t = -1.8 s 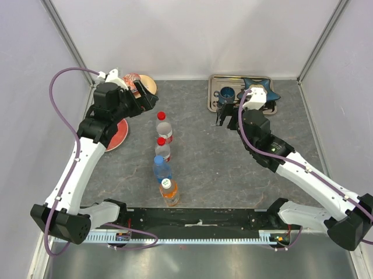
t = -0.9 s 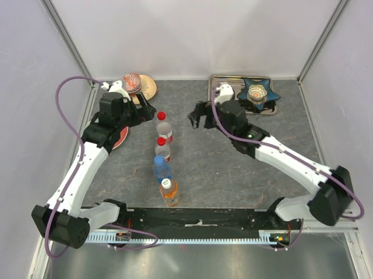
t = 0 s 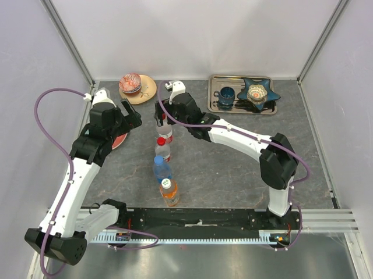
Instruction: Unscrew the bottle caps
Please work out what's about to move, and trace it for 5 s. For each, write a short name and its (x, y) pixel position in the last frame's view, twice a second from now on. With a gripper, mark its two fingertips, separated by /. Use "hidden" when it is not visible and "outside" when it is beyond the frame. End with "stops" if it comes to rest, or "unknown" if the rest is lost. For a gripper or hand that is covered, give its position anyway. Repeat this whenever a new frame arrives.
large clear bottle with red label: (164, 130) (167, 129) (193, 108) (199, 115) (192, 125) (190, 124) (192, 122) (195, 119) (197, 116) stops
red bottle cap: (161, 116) hidden hidden hidden hidden hidden hidden hidden (213, 91) (212, 90) hidden
robot's left gripper: (120, 124)/(139, 115) (120, 126)/(139, 117) (133, 106)/(151, 98) (189, 87)/(191, 93) (196, 104)/(195, 118) (205, 114)/(204, 128) (208, 119)/(208, 128) (207, 114)/(212, 125) (202, 107)/(213, 116) stops
robot's right gripper: (156, 116)/(173, 110) (162, 114)/(169, 112) (202, 85)/(210, 85) (213, 95)/(219, 95) (203, 98)/(206, 96) (203, 94)/(205, 92) (202, 95)/(205, 93) (222, 82)/(233, 81) (218, 82)/(233, 84) (210, 86)/(224, 87) (209, 86)/(216, 87)

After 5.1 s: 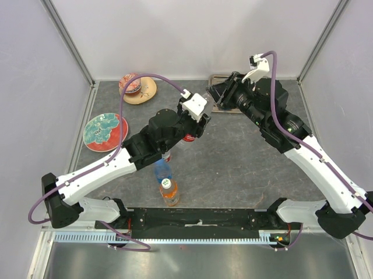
large clear bottle with red label: (196, 117) (195, 120) (194, 130) (190, 138) (190, 142) (191, 139) (190, 133) (189, 128) (189, 124) (189, 120) (188, 121)
red bottle cap: hidden hidden (212, 100) (206, 111) (205, 120) (202, 125) (201, 120) (202, 114) (202, 109) (202, 105) (199, 106)
robot's left gripper: (199, 108)/(211, 117) (203, 112)/(212, 123) (209, 125)/(208, 137) (207, 136)/(199, 148) (207, 141)/(197, 153) (208, 138)/(198, 150) (206, 130)/(196, 142) (204, 125)/(196, 136) (204, 117)/(199, 128) (206, 114)/(201, 124) (204, 117)/(196, 128)
robot's right gripper: (209, 87)/(215, 88) (210, 92)/(216, 91) (207, 102)/(210, 97) (202, 117)/(201, 108) (200, 127)/(197, 118) (200, 133)/(195, 123) (198, 127)/(195, 117) (198, 119)/(197, 110) (199, 107)/(201, 99) (201, 103)/(204, 95) (196, 111)/(195, 102)

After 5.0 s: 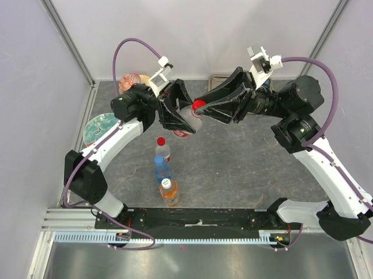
large clear bottle with red label: (188, 121) (185, 113) (180, 106) (171, 111) (168, 114) (169, 114) (174, 113) (188, 119) (201, 126) stops
red bottle cap: (199, 106) hidden hidden hidden hidden hidden (235, 139) stops
robot's left gripper: (204, 117)/(196, 128) (204, 113)/(200, 118) (193, 99)/(194, 108) (178, 99)/(183, 107) (173, 105)/(179, 113) (173, 105)/(179, 113) (177, 103)/(183, 111) (208, 114)/(211, 121) (213, 119)/(216, 127) (212, 116)/(216, 124) (209, 111)/(217, 125)
robot's right gripper: (196, 111)/(195, 102) (228, 86)/(232, 78) (231, 112)/(238, 112) (238, 136)/(244, 138) (235, 138)/(241, 139) (233, 136)/(242, 139) (232, 96)/(245, 101) (218, 90)/(233, 87) (214, 96)/(225, 92) (213, 101)/(223, 97) (216, 102)/(219, 101)

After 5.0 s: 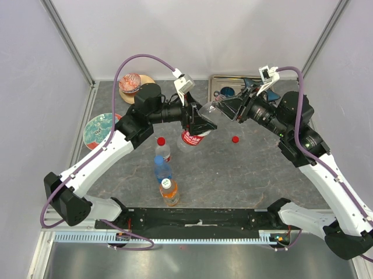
large clear bottle with red label: (200, 125) (228, 109) hidden hidden hidden hidden hidden hidden hidden hidden (254, 113)
robot's left gripper: (210, 112)/(217, 126) (171, 98)/(187, 110) (154, 108)/(172, 118) (153, 113)/(171, 123) (155, 115)/(172, 125) (156, 116)/(173, 126) stops
robot's right gripper: (216, 102)/(219, 100) (240, 91)/(247, 92) (256, 98)/(263, 99) (261, 98)/(267, 100) (259, 101)/(265, 103) (256, 100)/(263, 102) (253, 102)/(263, 105) (251, 101)/(264, 104) (251, 101)/(264, 104) (252, 102)/(263, 104) (248, 100)/(265, 105)

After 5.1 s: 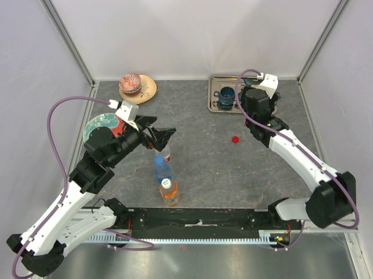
small clear bottle with red label: (163, 151) (163, 151) (163, 151) (163, 151) (163, 151) (163, 151) (162, 150) (186, 109) (188, 120) (184, 119) (183, 122)
robot's left gripper: (157, 117)/(175, 128) (133, 119)/(155, 121) (115, 125)/(138, 124) (118, 126)/(141, 125) (119, 128)/(142, 127) (119, 128)/(142, 128) (119, 129)/(142, 128) (121, 100)/(144, 97) (184, 95)/(190, 102) (193, 109)/(194, 119) (196, 114)/(196, 122)
robot's right gripper: (247, 98)/(264, 103) (200, 117)/(216, 112) (170, 133)/(184, 126) (154, 140)/(167, 132) (153, 145)/(166, 138) (156, 145)/(167, 140) (160, 141)/(166, 138) (191, 98)/(199, 96) (197, 107)/(202, 105) (195, 104)/(200, 101) (194, 105)/(198, 103)

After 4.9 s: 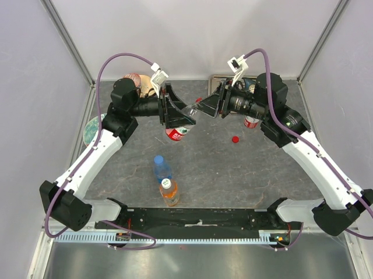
small clear bottle with red label: (182, 121) (185, 126) (184, 124) (185, 124) (188, 121) (191, 116) (191, 116) (191, 116) (191, 117) (191, 118) (194, 122)
robot's left gripper: (195, 113)/(196, 122) (197, 118)/(199, 127) (199, 122)/(200, 134) (198, 121)/(200, 131) (198, 116)/(203, 126) (195, 110)/(206, 119) (194, 107)/(206, 116) (194, 109)/(206, 117) (193, 109)/(205, 118) (194, 109)/(205, 118) (203, 116)/(211, 127)
robot's right gripper: (194, 105)/(198, 103) (193, 108)/(198, 106) (191, 104)/(195, 102) (192, 103)/(196, 101) (195, 93)/(208, 89) (203, 84)/(215, 85) (192, 93)/(202, 94) (194, 94)/(205, 94) (196, 92)/(203, 92) (196, 95)/(202, 96) (198, 100)/(204, 98)

